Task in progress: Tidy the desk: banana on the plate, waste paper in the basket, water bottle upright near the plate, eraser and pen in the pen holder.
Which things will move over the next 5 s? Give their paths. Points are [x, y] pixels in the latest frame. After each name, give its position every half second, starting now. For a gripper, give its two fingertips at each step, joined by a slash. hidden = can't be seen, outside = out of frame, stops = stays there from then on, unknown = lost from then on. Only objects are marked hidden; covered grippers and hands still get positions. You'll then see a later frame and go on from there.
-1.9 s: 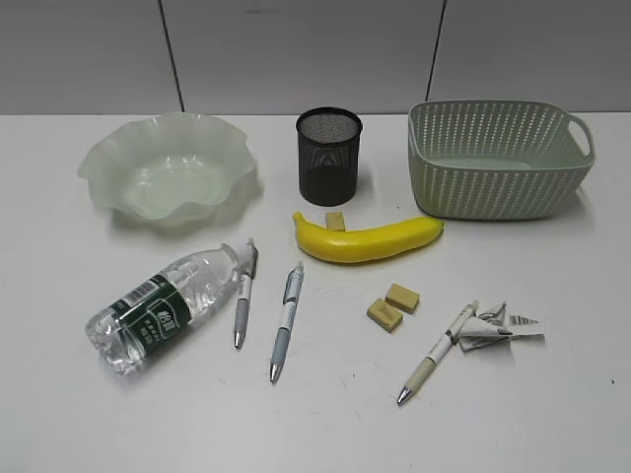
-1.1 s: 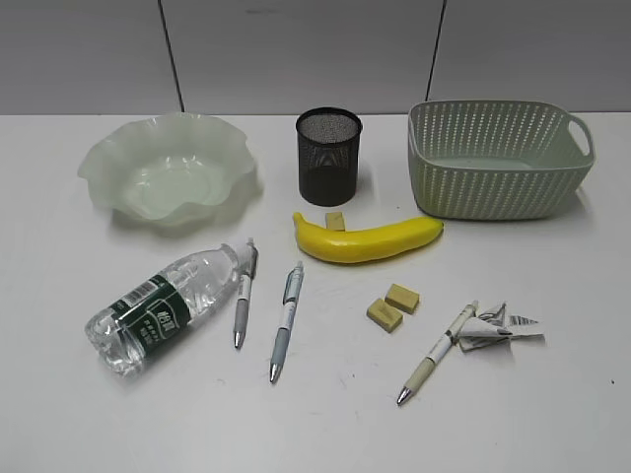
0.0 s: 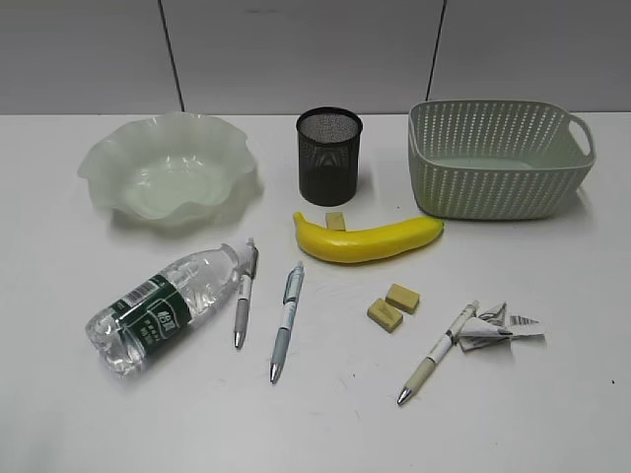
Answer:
yellow banana: [368, 241] [368, 241] [368, 241] [368, 241] [368, 243] [368, 246] [369, 238] [346, 166] [199, 88] [128, 104] [160, 150]
robot's left gripper: outside outside/[23, 160] [222, 134]/[247, 161] [353, 199]/[376, 237] [384, 218]/[407, 256] [380, 238]/[393, 262] [380, 236]/[392, 257] [377, 174]/[389, 198] [205, 52]/[221, 75] [152, 96]/[171, 108] [178, 132]/[196, 142]

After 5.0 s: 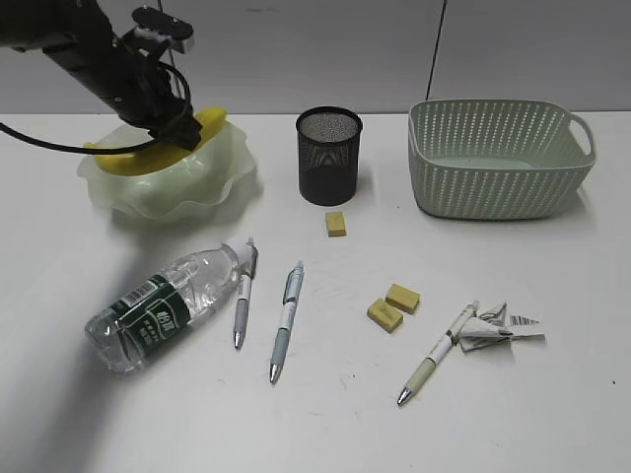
yellow banana: [158, 148] [181, 172] stops
robot's left gripper: [177, 133]/[195, 143] [172, 134]/[196, 147] [82, 51]/[116, 63] outside stops
robot's right gripper: outside outside outside outside outside outside outside [604, 303]/[622, 254] [520, 334]/[530, 285] [481, 335]/[492, 289] [479, 350]/[487, 316]

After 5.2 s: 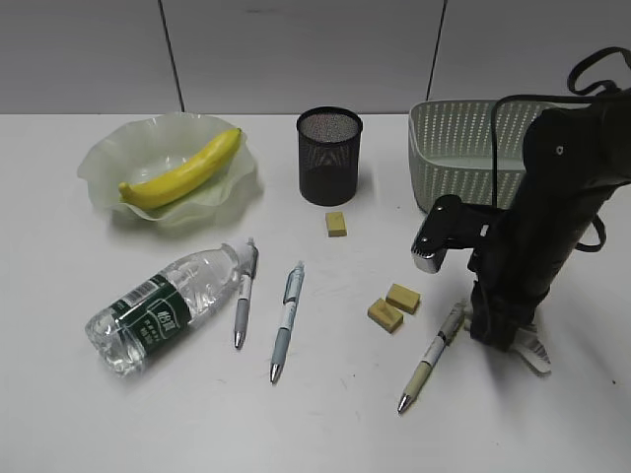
crumpled waste paper: [509, 335] [495, 266] [482, 198] [468, 129] [453, 158] stops
robot's left gripper: outside outside outside outside outside outside outside outside outside outside [114, 230]/[156, 251]
robot's right gripper: [486, 335]/[488, 327] [488, 177]/[493, 170] [466, 47]/[472, 40] [453, 111]/[464, 103] [444, 112]/[486, 92] [468, 116]/[515, 98] [598, 193]/outside outside outside stops

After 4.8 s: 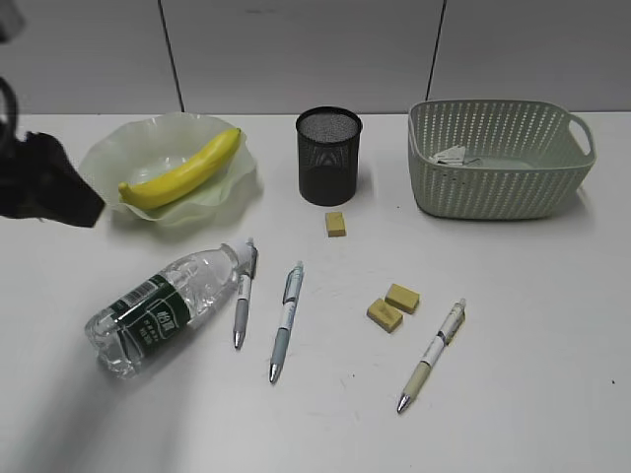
clear water bottle with green label: [167, 307] [167, 308] [167, 309] [165, 314] [156, 258] [112, 161] [39, 162] [94, 183] [130, 195] [166, 207] [184, 214]
robot's left gripper: [41, 198]/[90, 213] [141, 252]/[182, 281] [150, 282]/[189, 314] [152, 305]/[183, 329] [151, 263]/[188, 283] [101, 168]/[149, 183] [27, 173]/[80, 181] [85, 193]/[134, 206] [156, 212]/[198, 226] [175, 217]/[214, 231] [175, 217]/[214, 231]

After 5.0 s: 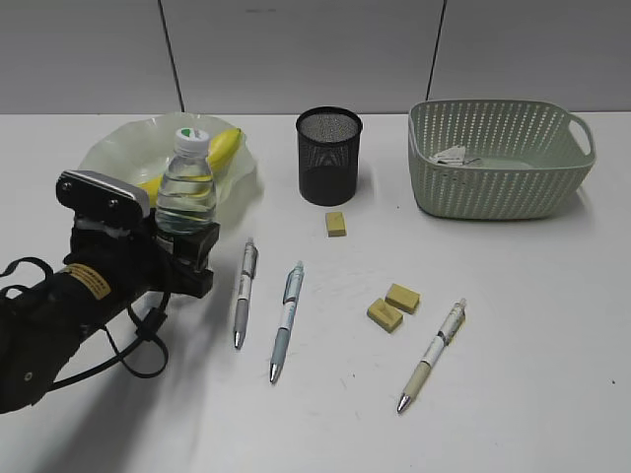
clear water bottle with green label: [184, 214] [183, 215] [174, 222] [166, 230] [159, 236] stops
robot's left gripper: [175, 217]/[214, 231] [174, 217]/[214, 231] [171, 217]/[212, 230] [165, 222]/[206, 236] [156, 227]/[206, 243] [145, 228]/[196, 245] [94, 192]/[152, 209] [25, 162]/[84, 182] outside outside outside

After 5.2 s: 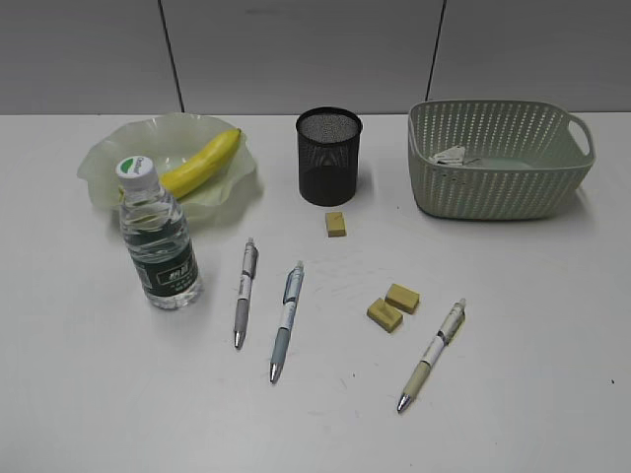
white pen with beige grip: [433, 355] [433, 355] [433, 355] [433, 355] [433, 355] [437, 357] [443, 360] [460, 289] [453, 142] [381, 82] [321, 33]
robot's right gripper: outside outside [497, 235]/[569, 249] [423, 269]/[480, 296] [428, 299]/[478, 324] [428, 319]/[470, 339] [433, 343]/[459, 354] [459, 315]/[471, 319] outside outside [313, 36]/[322, 31]

